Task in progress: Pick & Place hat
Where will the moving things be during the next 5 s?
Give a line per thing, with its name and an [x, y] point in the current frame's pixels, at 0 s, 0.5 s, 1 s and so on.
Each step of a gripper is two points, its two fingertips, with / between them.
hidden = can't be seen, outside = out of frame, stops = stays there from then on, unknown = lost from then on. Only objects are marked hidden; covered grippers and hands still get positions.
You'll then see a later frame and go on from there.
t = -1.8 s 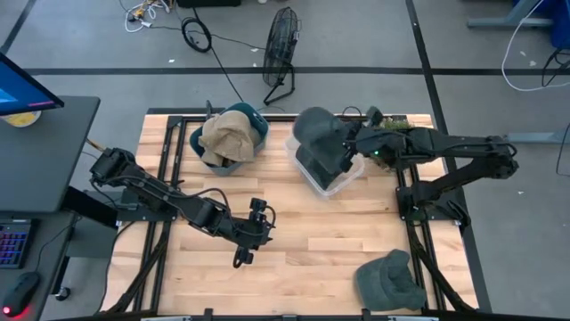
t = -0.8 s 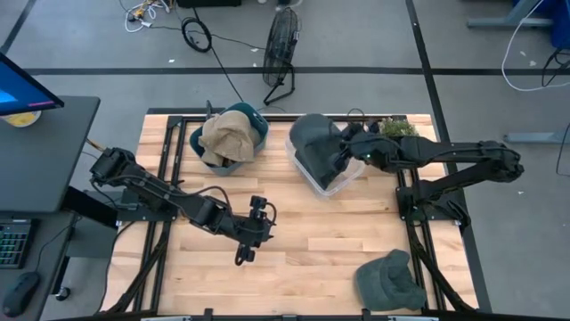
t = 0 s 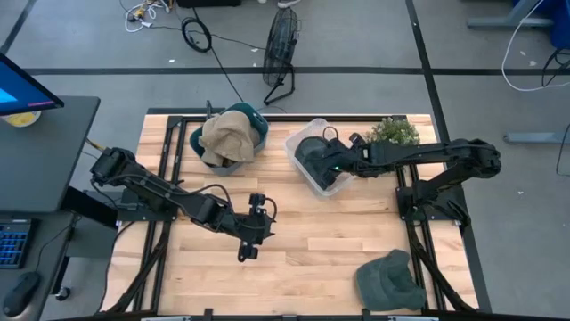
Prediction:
dark green cap: [389, 283] [389, 283] [389, 283] [389, 283] [389, 283] [389, 283] [388, 283] [376, 240] [361, 186] [344, 145] [323, 154]
robot's right gripper: [329, 156]/[330, 154] [327, 158]/[332, 149] [337, 205]/[336, 194] [376, 259]/[375, 248] [393, 287]/[398, 278] [389, 292]/[395, 284] [384, 284]/[389, 277] [376, 276]/[377, 276] [346, 211]/[346, 211] [343, 147]/[344, 147] [325, 152]/[325, 152]

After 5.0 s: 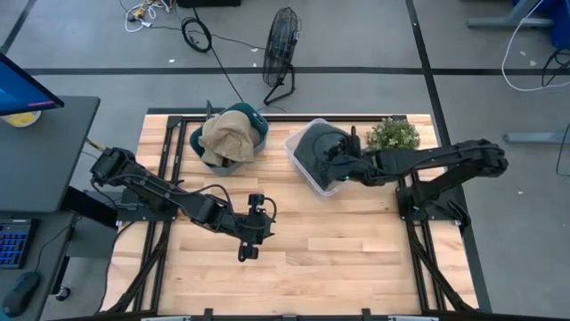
dark green cap: [323, 154] [324, 156] [324, 157] [322, 156] [320, 159] [314, 165] [315, 167] stops
clear plastic bin: [324, 158] [324, 158] [324, 158] [324, 158] [323, 159] [318, 165] stops
robot's left gripper: [275, 222]/[274, 233] [275, 222]/[274, 233] [275, 222]/[274, 233] [275, 222]/[274, 233] [275, 222]/[274, 233] [275, 222]/[274, 233] [275, 222]/[274, 233] [276, 220]/[274, 231] [271, 198]/[274, 208] [242, 155]/[242, 155] [226, 138]/[229, 140]
robot's right gripper: [325, 152]/[325, 152] [325, 159]/[326, 159] [317, 160]/[321, 158] [317, 158]/[321, 152] [336, 142]/[336, 141] [327, 159]/[327, 159] [328, 168]/[328, 168] [329, 174]/[329, 174] [331, 170]/[333, 167] [320, 170]/[323, 165] [319, 175]/[320, 170]

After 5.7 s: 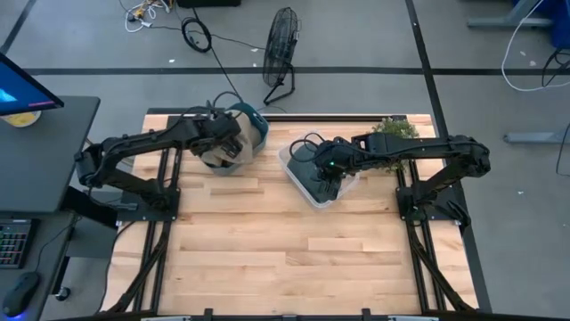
beige cap: [229, 138] [230, 134] [229, 131] [231, 134] [238, 140] [240, 142] [239, 141] [239, 140] [237, 140] stops
teal cap: [231, 132] [231, 132] [231, 132] [232, 133] [239, 135] stops
robot's left gripper: [218, 128]/[229, 137] [219, 132]/[220, 133] [214, 116]/[215, 117] [211, 129]/[212, 130] [223, 136]/[224, 137] [224, 132]/[230, 141] [236, 152]/[237, 153] [230, 148]/[230, 148] [231, 147]/[231, 147] [232, 174]/[232, 174] [224, 203]/[224, 203]
robot's right gripper: [319, 175]/[320, 170] [319, 175]/[320, 170] [319, 175]/[320, 170] [318, 175]/[319, 170] [284, 161]/[284, 160] [275, 167]/[275, 167] [280, 172]/[280, 171] [283, 171]/[283, 171] [293, 165]/[293, 165] [329, 171]/[329, 171] [348, 192]/[348, 191]

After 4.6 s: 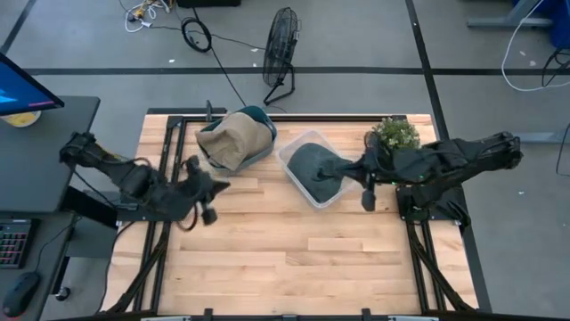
robot's left gripper: [230, 183]/[230, 183] [229, 204]/[229, 204] [235, 187]/[235, 187] [235, 182]/[235, 182] [225, 170]/[225, 170] [221, 176]/[221, 176] [223, 189]/[223, 189] [226, 196]/[226, 196] stops
robot's right gripper: [336, 171]/[336, 171] [352, 190]/[352, 190] [369, 179]/[369, 179] [370, 179]/[370, 179] [373, 174]/[373, 174] [372, 178]/[372, 178] [366, 197]/[366, 197] [365, 210]/[365, 210] [363, 205]/[363, 205] stops

